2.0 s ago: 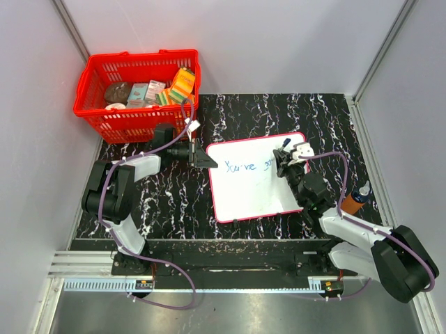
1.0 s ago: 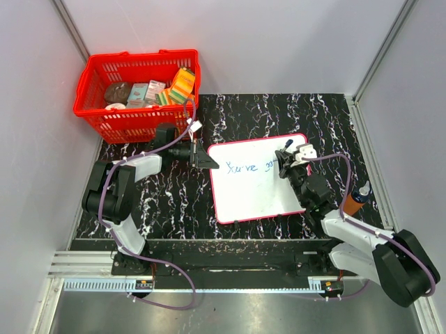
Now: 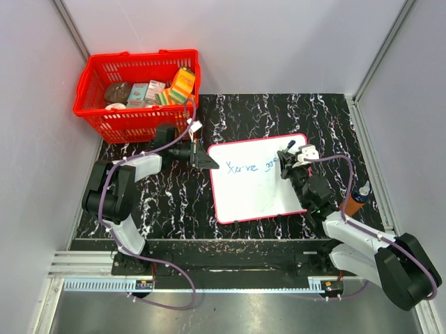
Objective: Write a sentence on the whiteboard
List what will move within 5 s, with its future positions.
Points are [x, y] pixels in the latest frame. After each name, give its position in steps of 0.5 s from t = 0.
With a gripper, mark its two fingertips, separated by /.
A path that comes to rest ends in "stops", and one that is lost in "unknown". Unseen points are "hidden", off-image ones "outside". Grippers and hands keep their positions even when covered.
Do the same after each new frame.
blue marker: [285, 151] [286, 153] [290, 154] [296, 152] [296, 154] [296, 154] [294, 153] [294, 152] stops
robot's right gripper: [282, 151]/[282, 150] [282, 155]/[282, 155] [285, 156]/[286, 156] [290, 151]/[290, 151] [292, 153]/[292, 153] [291, 155]/[291, 155] [291, 152]/[291, 152] [290, 151]/[290, 151] [295, 150]/[295, 150] stops

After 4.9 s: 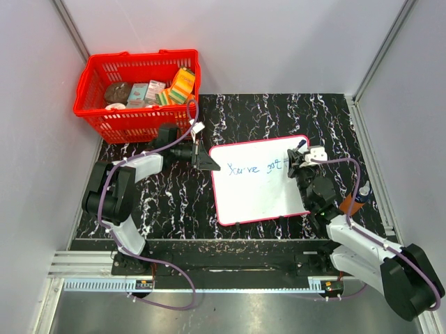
pink-framed whiteboard: [262, 180] [262, 180] [262, 180] [263, 181] [263, 181] [263, 181] [263, 181] [263, 181] [260, 181] [250, 183] [250, 183]
robot's left gripper: [220, 168]/[220, 168] [220, 169]/[220, 169] [220, 169]/[220, 169] [221, 169]/[221, 169] [221, 169]/[221, 169] [221, 170]/[221, 170] [221, 170]/[221, 170] [221, 170]/[221, 170] [218, 169]/[218, 169] [206, 171]/[206, 171] [206, 172]/[206, 172]
robot's right gripper: [293, 149]/[293, 149] [294, 147]/[294, 147] [295, 148]/[295, 148] [294, 151]/[294, 151] [295, 151]/[295, 151] [294, 149]/[294, 149] [296, 155]/[296, 155] [296, 155]/[296, 155] [294, 149]/[294, 149] [286, 150]/[286, 150] [282, 149]/[282, 149]

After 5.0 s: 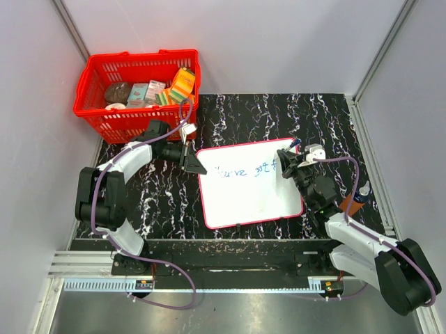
blue marker: [289, 149] [289, 150] [289, 152] [289, 153] [290, 155] [290, 157] [292, 157] [294, 155] [293, 148] [292, 147] [294, 152]
robot's right gripper: [282, 149]/[282, 149] [284, 152]/[284, 152] [284, 156]/[284, 156] [283, 152]/[283, 152] [282, 152]/[283, 152] [283, 157]/[283, 157] [286, 158]/[286, 158] [289, 156]/[289, 156] [287, 147]/[287, 147] [287, 146]/[287, 146] [289, 153]/[289, 152]

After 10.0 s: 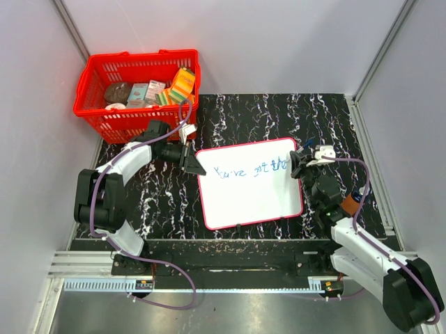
blue marker: [300, 150] [300, 147] [305, 146] [303, 149] [302, 149] [302, 154] [302, 155] [306, 155] [311, 156] [316, 164] [321, 168]
robot's left gripper: [205, 172]/[205, 172] [205, 172]/[205, 172] [205, 172]/[205, 172] [205, 172]/[205, 172] [205, 173]/[205, 173] [205, 173]/[205, 173] [205, 173]/[205, 173] [205, 173]/[205, 173] [205, 173]/[205, 173] [201, 171]/[204, 172] [195, 164]/[205, 170]
robot's right gripper: [295, 151]/[295, 151] [294, 148]/[295, 148] [299, 147]/[299, 147] [300, 150]/[300, 150] [298, 150]/[298, 150] [298, 156]/[298, 156] [298, 158]/[298, 158] [294, 156]/[294, 156] [304, 154]/[304, 154] [310, 164]/[311, 164] [314, 168]/[314, 168]

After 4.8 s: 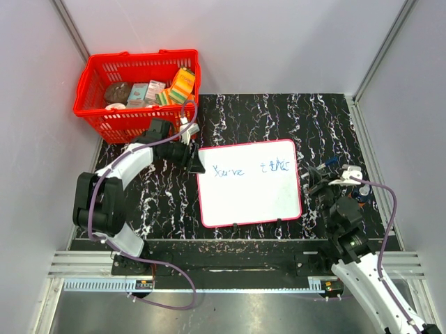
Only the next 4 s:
blue marker: [319, 168] [324, 168] [322, 166] [313, 169] [308, 172] [306, 162] hidden hidden hidden
robot's left gripper: [197, 166]/[204, 170] [189, 152]/[203, 160] [173, 133]/[191, 141] [158, 124]/[180, 137] [158, 126]/[178, 140] [161, 129]/[180, 143] [159, 135]/[180, 145] [148, 141]/[171, 144] [144, 143]/[168, 146]
robot's right gripper: [313, 167]/[313, 168] [317, 168]/[317, 168] [317, 166]/[317, 166] [315, 170]/[316, 170] [307, 174]/[308, 174] [301, 163]/[322, 171] [312, 152]/[334, 161] [325, 138]/[349, 147] [323, 143]/[350, 147]

